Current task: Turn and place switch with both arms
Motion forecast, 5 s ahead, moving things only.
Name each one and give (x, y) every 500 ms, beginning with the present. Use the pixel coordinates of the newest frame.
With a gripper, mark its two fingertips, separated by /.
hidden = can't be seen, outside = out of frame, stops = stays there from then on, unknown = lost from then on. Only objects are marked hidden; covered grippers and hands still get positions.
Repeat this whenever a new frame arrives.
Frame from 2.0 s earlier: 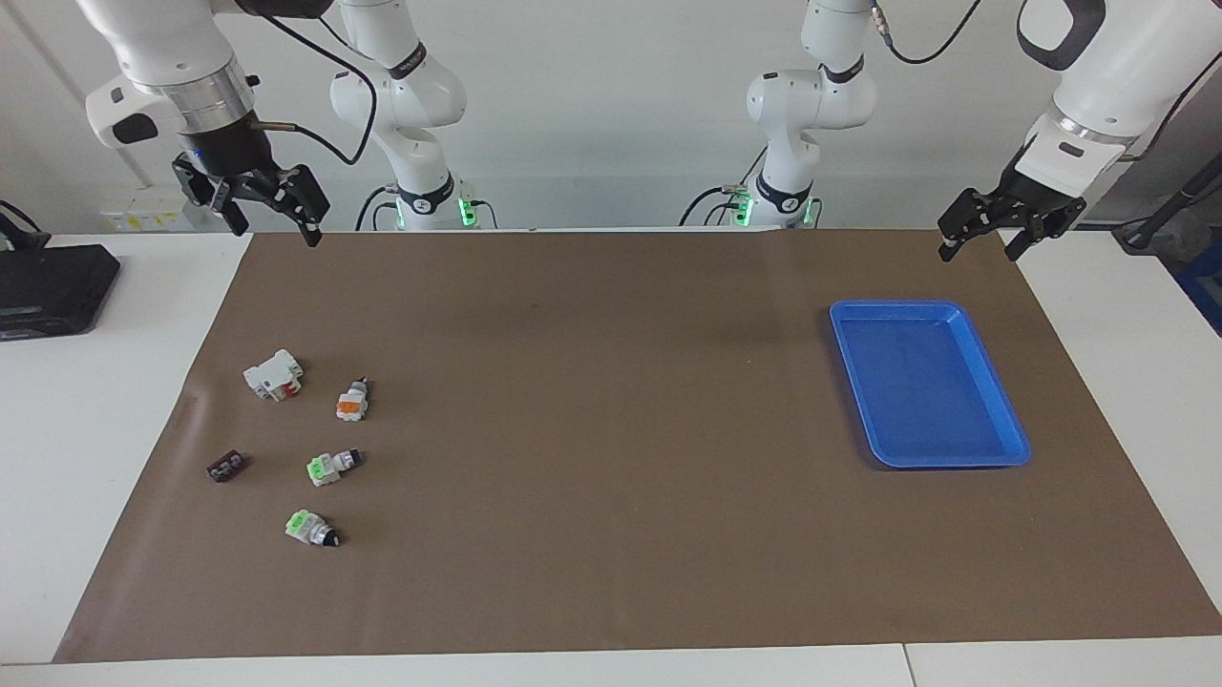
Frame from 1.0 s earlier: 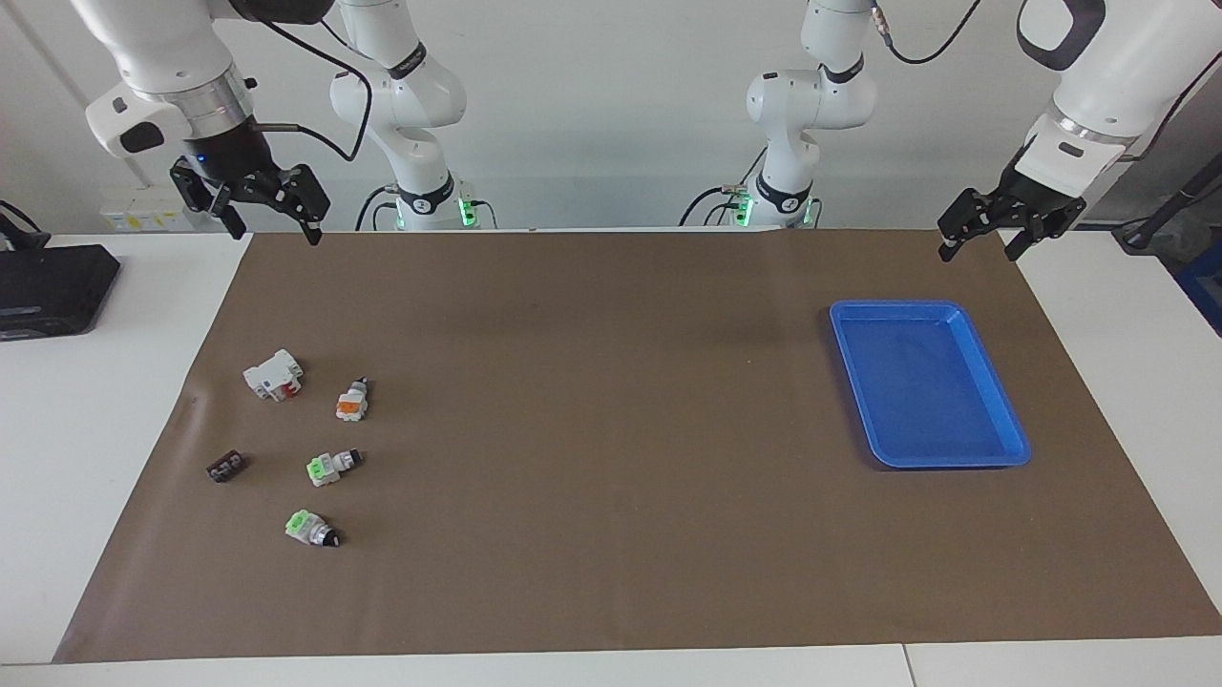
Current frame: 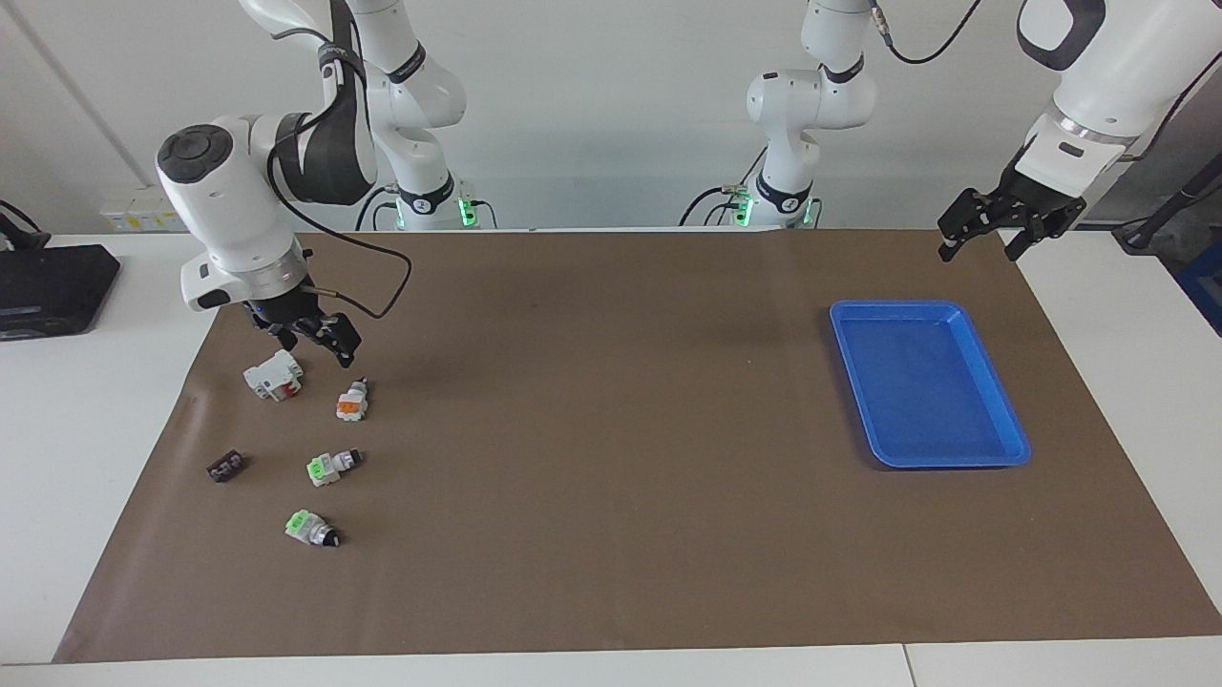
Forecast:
white and orange switch with black knob: (353, 399) (353, 399) (353, 399) (353, 399) (353, 399) (353, 399) (353, 399) (353, 399) (353, 401) (383, 394) (465, 379)
robot's left gripper: (948, 256)/(1010, 255) (948, 256)/(1010, 255) (948, 256)/(1010, 255) (947, 256)/(1009, 255) (953, 261)/(1016, 260) (969, 265)/(1032, 262) (972, 266)/(1035, 264) (969, 268)/(1032, 265) stops
robot's right gripper: (295, 347)/(348, 362) (297, 364)/(357, 347) (292, 401)/(336, 362) (307, 416)/(330, 374) (306, 413)/(337, 372) (315, 396)/(361, 368) (335, 393)/(377, 377) (335, 405)/(376, 392) (346, 405)/(369, 400) (374, 389)/(395, 392) (448, 375)/(462, 383)

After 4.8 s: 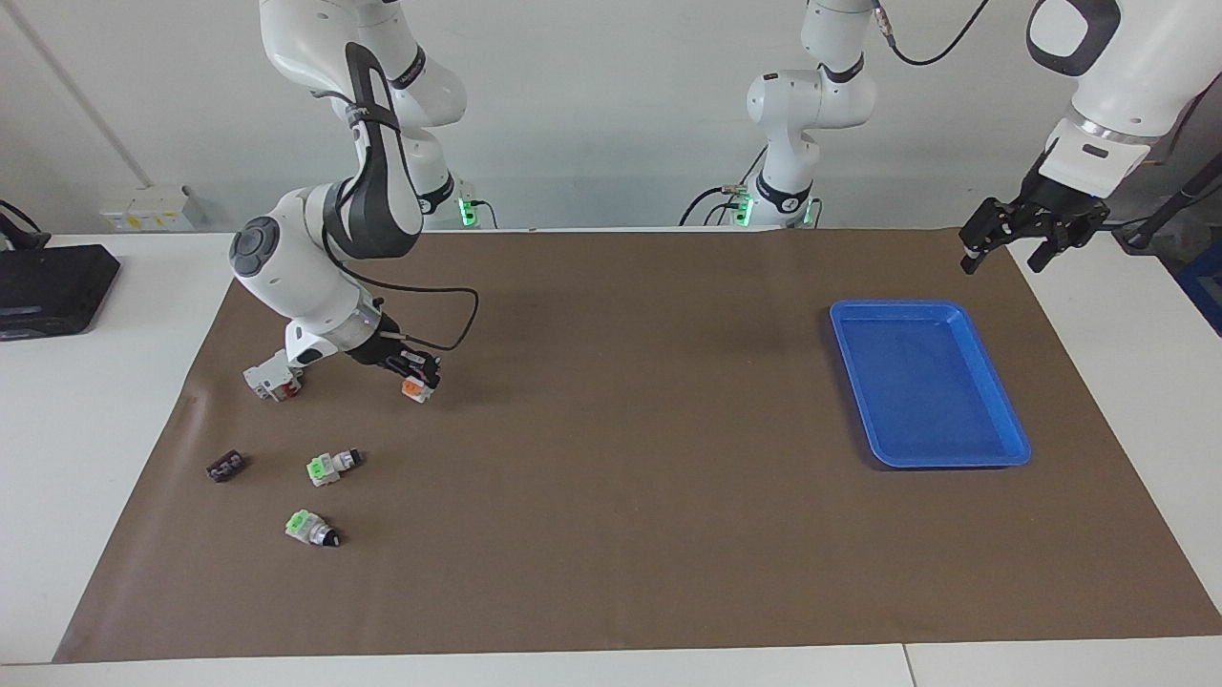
white and orange switch with black knob: (418, 385) (521, 372) (618, 350) (689, 327) (717, 321) (729, 319) (738, 317) stops
robot's left gripper: (971, 268)/(1034, 266) (965, 268)/(1014, 269) (935, 271)/(965, 276) (850, 292)/(874, 296) (782, 292)/(806, 299) (769, 295)/(786, 304) (764, 290)/(781, 303) (762, 289)/(777, 301) (750, 286)/(767, 299) stops
robot's right gripper: (417, 379)/(435, 384) (515, 366)/(524, 377) (636, 340)/(637, 355) (698, 314)/(699, 330) (721, 314)/(724, 328) (731, 311)/(735, 324) (745, 307)/(749, 320) stops

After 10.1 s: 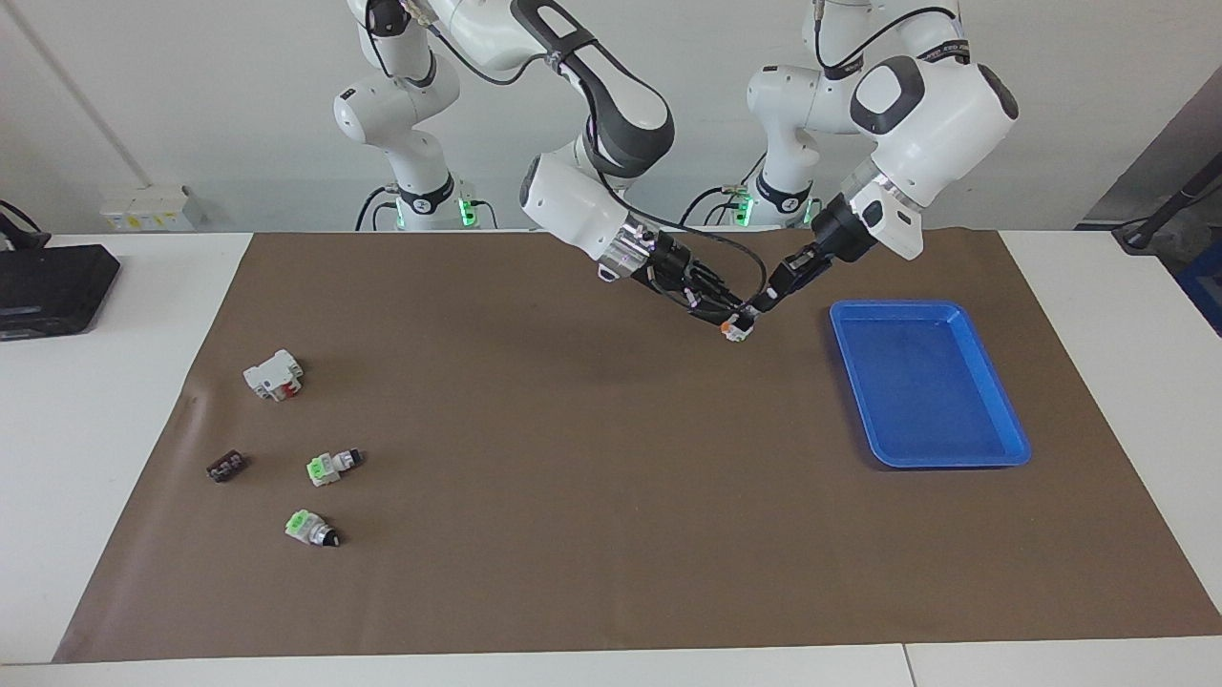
white and orange switch with black knob: (741, 322) (739, 323) (737, 324) (737, 324) (737, 324) (730, 322) (727, 321) (772, 331) (868, 343) (921, 355) (932, 360)
robot's left gripper: (761, 307)/(764, 306) (762, 307)/(763, 304) (761, 306)/(760, 303) (761, 307)/(759, 302) (761, 307)/(759, 302) (759, 306)/(758, 302) (746, 302)/(744, 297) (787, 316)/(785, 312) (891, 331)/(890, 327) (944, 341)/(944, 337) (948, 351)/(950, 349)
robot's right gripper: (747, 312)/(750, 326) (746, 313)/(750, 326) (745, 313)/(748, 326) (745, 313)/(748, 326) (744, 313)/(748, 326) (744, 312)/(748, 326) (739, 298)/(747, 327) (739, 299)/(747, 328) (711, 318)/(722, 342) (627, 377)/(663, 380) (483, 419)/(538, 418)

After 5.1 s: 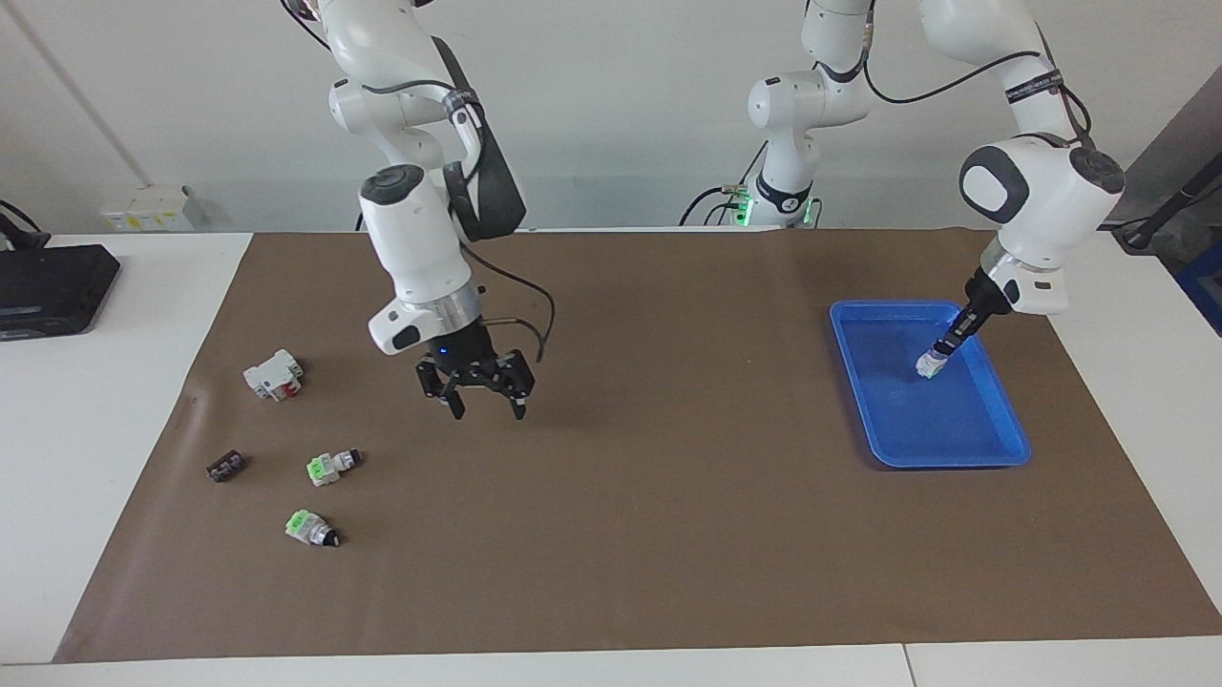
white and orange switch with black knob: (932, 361) (924, 353) (944, 355) (952, 357) stops
robot's left gripper: (947, 351)/(950, 348) (940, 345)/(943, 342) (961, 347)/(963, 344) (969, 350)/(971, 347) (977, 354)/(982, 346) (989, 347)/(999, 337) (946, 344)/(963, 337) (923, 316)/(943, 314) (973, 273)/(996, 273) (965, 228)/(1025, 232) (962, 228)/(1029, 231)
robot's right gripper: (463, 415)/(519, 415) (319, 332)/(383, 340) (249, 237)/(313, 248) (245, 233)/(309, 244) (248, 239)/(315, 250) (247, 240)/(315, 251) (247, 240)/(314, 251) (243, 240)/(309, 252) stops

